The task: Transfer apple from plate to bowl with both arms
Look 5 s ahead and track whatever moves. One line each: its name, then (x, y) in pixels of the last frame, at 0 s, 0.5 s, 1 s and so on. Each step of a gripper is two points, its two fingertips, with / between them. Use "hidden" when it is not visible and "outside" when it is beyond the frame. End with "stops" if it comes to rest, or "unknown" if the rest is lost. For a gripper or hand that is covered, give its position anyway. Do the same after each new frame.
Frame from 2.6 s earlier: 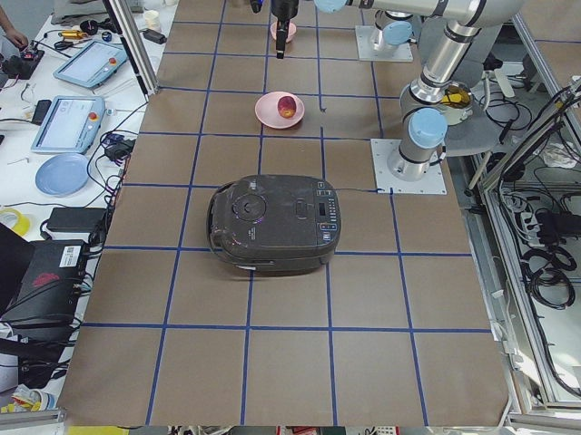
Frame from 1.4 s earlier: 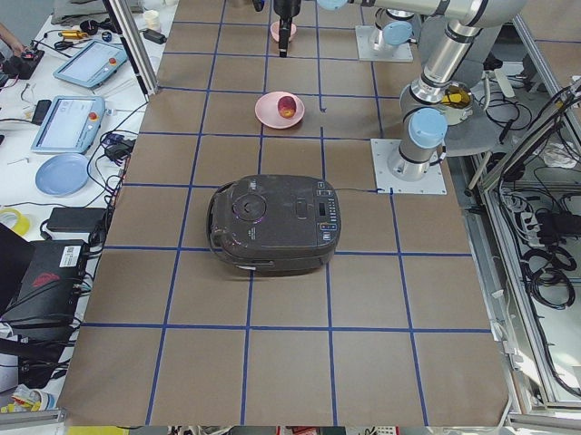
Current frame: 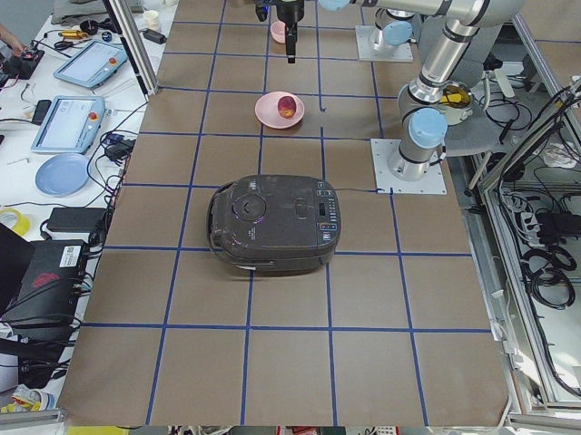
red apple: (287, 107) (287, 107) (287, 107) (287, 107) (287, 107) (287, 107) (285, 104) (276, 96) (269, 87) (266, 75) (267, 69)
robot's left gripper: (291, 65)/(292, 47) (292, 66)/(292, 48) (291, 67)/(291, 49) (284, 76)/(282, 59) (288, 95)/(284, 79) (288, 109)/(283, 94) (286, 119)/(282, 105) (279, 115)/(276, 103) (267, 94)/(263, 82) (265, 83)/(259, 71) (267, 82)/(260, 70)
robot's right gripper: outside outside outside outside (278, 1)/outside (285, 17)/(286, 8) (285, 30)/(286, 23) (283, 36)/(285, 31) (284, 33)/(284, 32) (281, 27)/(281, 27) (279, 44)/(279, 44)

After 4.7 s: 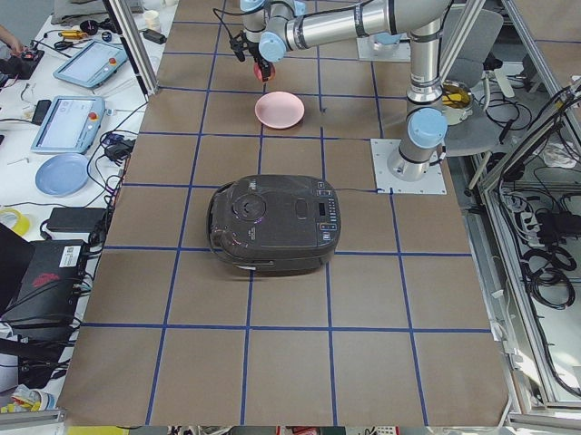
red apple: (264, 71) (269, 67) (273, 63) (277, 60) (281, 59) (281, 64) (280, 66) stops
robot's left gripper: (265, 83)/(259, 71) (271, 79)/(264, 67) (277, 74)/(270, 63) (281, 71)/(273, 61) (285, 69)/(276, 59) (285, 73)/(276, 64) (286, 77)/(277, 68) (287, 74)/(274, 61) (283, 67)/(271, 54) (278, 65)/(267, 51) (274, 61)/(267, 45)
robot's right gripper: (279, 36)/(279, 36) (280, 51)/(280, 51) (284, 62)/(284, 61) (285, 67)/(285, 66) (279, 56)/(280, 50) (275, 35)/(278, 26) (273, 27)/(276, 17) (270, 16)/(274, 6) (267, 8)/outside (264, 2)/outside outside

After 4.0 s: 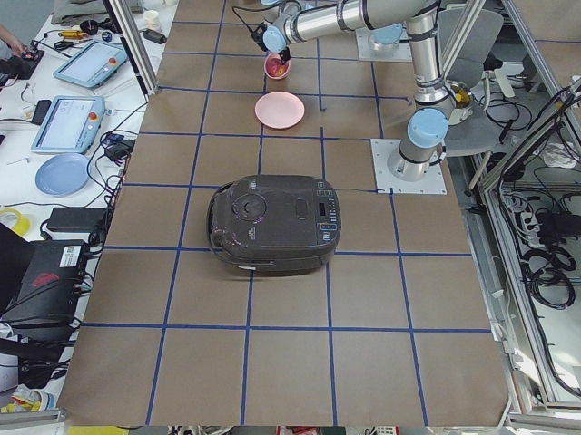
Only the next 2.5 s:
robot's left gripper: (283, 67)/(271, 54) (278, 65)/(267, 51) (274, 61)/(267, 45) (285, 49)/(282, 32) (287, 58)/(288, 42) (286, 61)/(287, 45)
robot's right gripper: (267, 8)/outside (264, 2)/outside outside outside outside outside

